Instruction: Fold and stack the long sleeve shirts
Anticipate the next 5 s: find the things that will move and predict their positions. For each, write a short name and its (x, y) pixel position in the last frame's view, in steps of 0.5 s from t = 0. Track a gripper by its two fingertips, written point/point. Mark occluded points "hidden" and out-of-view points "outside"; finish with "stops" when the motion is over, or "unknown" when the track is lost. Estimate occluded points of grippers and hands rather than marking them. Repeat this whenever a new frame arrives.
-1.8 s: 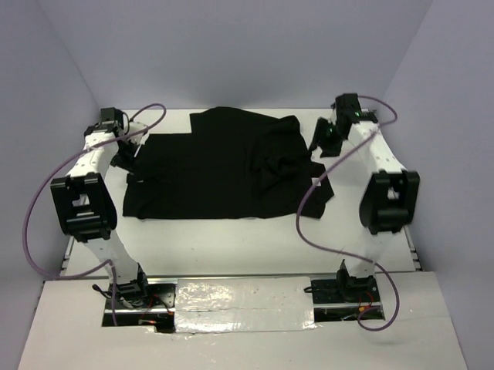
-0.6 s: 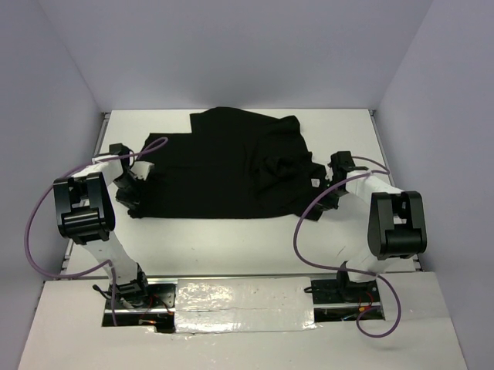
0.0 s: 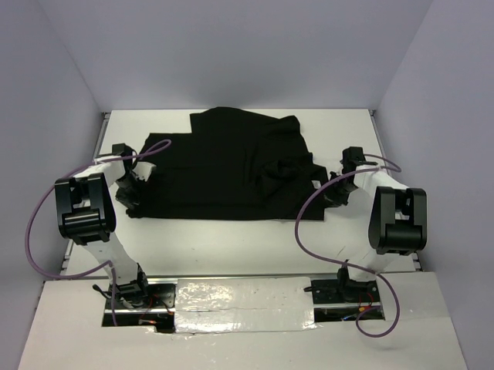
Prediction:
black long sleeve shirt: (230, 171) (229, 173) (227, 180) (226, 184) stops
robot's left gripper: (133, 210)/(133, 210) (129, 211)/(136, 214) (125, 223)/(125, 223) (109, 196)/(125, 202) (176, 159)/(187, 171) (194, 176)/(200, 189) (216, 192)/(219, 208) (242, 201)/(241, 222) (260, 197)/(265, 221) (253, 217)/(248, 234) (256, 218)/(248, 235)
robot's right gripper: (322, 205)/(324, 207) (312, 208)/(326, 217) (315, 226)/(315, 226) (322, 201)/(333, 208) (293, 214)/(301, 215) (287, 206)/(295, 207) (286, 207)/(289, 207) (279, 205)/(279, 205) (269, 195)/(269, 195) (271, 202)/(271, 202) (270, 200)/(270, 200)

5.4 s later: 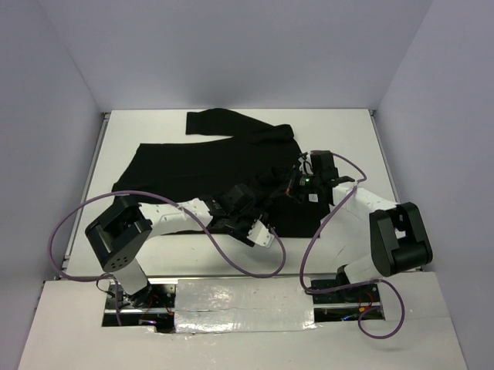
robot's left gripper: (257, 218)/(249, 234) (256, 221)/(256, 221) (269, 190)/(269, 190) (269, 132)/(269, 132) (274, 86)/(274, 86) (265, 90)/(265, 90) (268, 98)/(268, 98) (269, 103)/(269, 103) (267, 98)/(271, 108) (253, 107)/(259, 133) (264, 137)/(275, 162)
robot's right gripper: (271, 196)/(271, 196) (272, 194)/(272, 194) (282, 187)/(292, 195) (308, 176)/(311, 177) (288, 189)/(288, 189) (282, 177)/(285, 179) (293, 123)/(310, 117) (287, 118)/(301, 109) (286, 123)/(286, 123) (279, 137)/(279, 137) (280, 130)/(280, 130)

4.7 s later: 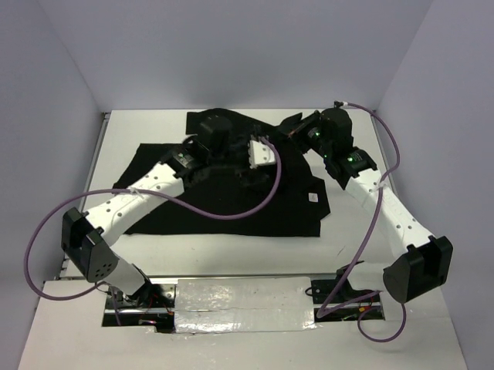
robot's left gripper: (264, 144)/(268, 172) (264, 130)/(278, 153) (275, 135)/(283, 145) (277, 142)/(277, 142) (263, 128)/(263, 128) (270, 126)/(270, 126) (271, 129)/(271, 129) (272, 128)/(272, 128) (266, 102)/(267, 104) (258, 97)/(259, 99) (254, 119)/(256, 126)
robot's right gripper: (279, 129)/(279, 129) (280, 130)/(280, 130) (278, 135)/(278, 135) (277, 132)/(283, 141) (303, 122)/(320, 111) (290, 153)/(301, 140) (280, 141)/(289, 127) (279, 126)/(279, 126) (285, 107)/(285, 107) (283, 117)/(283, 117) (284, 127)/(284, 127)

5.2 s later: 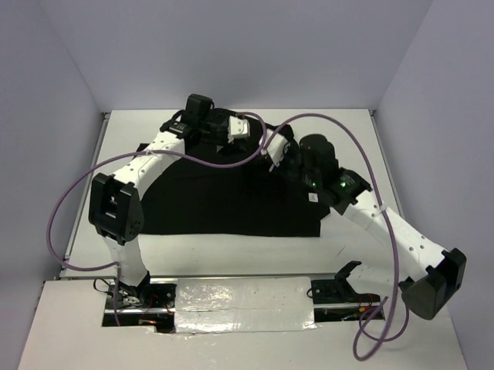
robot's left gripper: (247, 141)/(247, 151) (238, 165)/(236, 177) (234, 161)/(237, 172) (235, 151)/(245, 161) (238, 164)/(248, 173) (237, 174)/(241, 179) (240, 176)/(240, 176) (241, 171)/(241, 171) stops
robot's right gripper: (273, 158)/(273, 158) (269, 214)/(269, 214) (269, 234)/(281, 211) (282, 168)/(287, 168) (277, 176)/(284, 178) (275, 177)/(280, 178) (279, 176)/(279, 176) (284, 169)/(284, 169) (283, 166)/(288, 167) (278, 183)/(284, 185) (279, 186)/(280, 187)

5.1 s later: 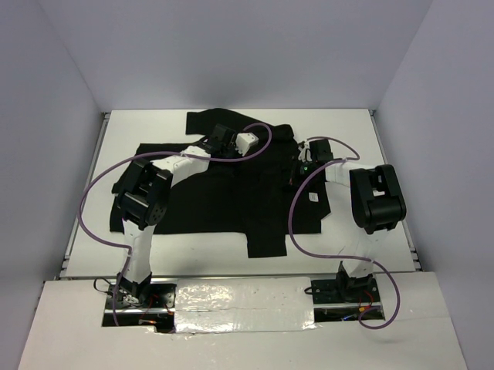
robot's left gripper: (239, 172)/(239, 172) (237, 171)/(237, 171) (238, 169)/(240, 170) (236, 160)/(244, 166) (236, 178)/(242, 180) (241, 177)/(241, 177) (240, 166)/(240, 166) (240, 161)/(242, 162) (231, 154)/(243, 158) (234, 157)/(245, 161) (243, 160)/(244, 161)
robot's right gripper: (279, 186)/(279, 186) (288, 187)/(288, 187) (286, 174)/(290, 175) (284, 169)/(290, 171) (282, 173)/(288, 175) (283, 172)/(283, 172) (287, 166)/(287, 166) (287, 154)/(287, 154) (288, 149)/(293, 152) (284, 151)/(290, 154) (282, 157)/(288, 159)

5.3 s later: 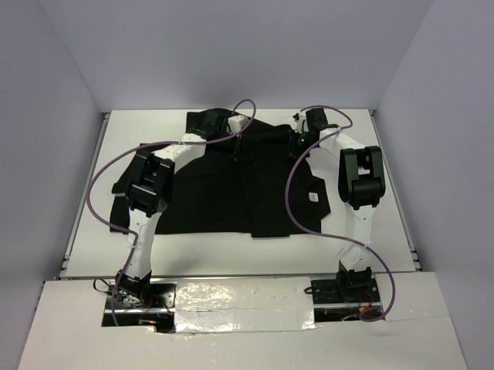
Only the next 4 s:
robot's left gripper: (244, 161)/(244, 161) (246, 158)/(246, 158) (247, 158)/(247, 158) (247, 170)/(247, 170) (246, 202)/(246, 202) (246, 206)/(246, 207) (239, 208)/(243, 215) (249, 189)/(254, 196) (244, 194)/(251, 201)
robot's right gripper: (282, 160)/(286, 160) (285, 155)/(285, 155) (285, 151)/(285, 151) (293, 163)/(293, 163) (292, 200)/(292, 200) (295, 211)/(295, 211) (294, 213)/(302, 214) (292, 206)/(292, 206) (293, 214)/(293, 214)

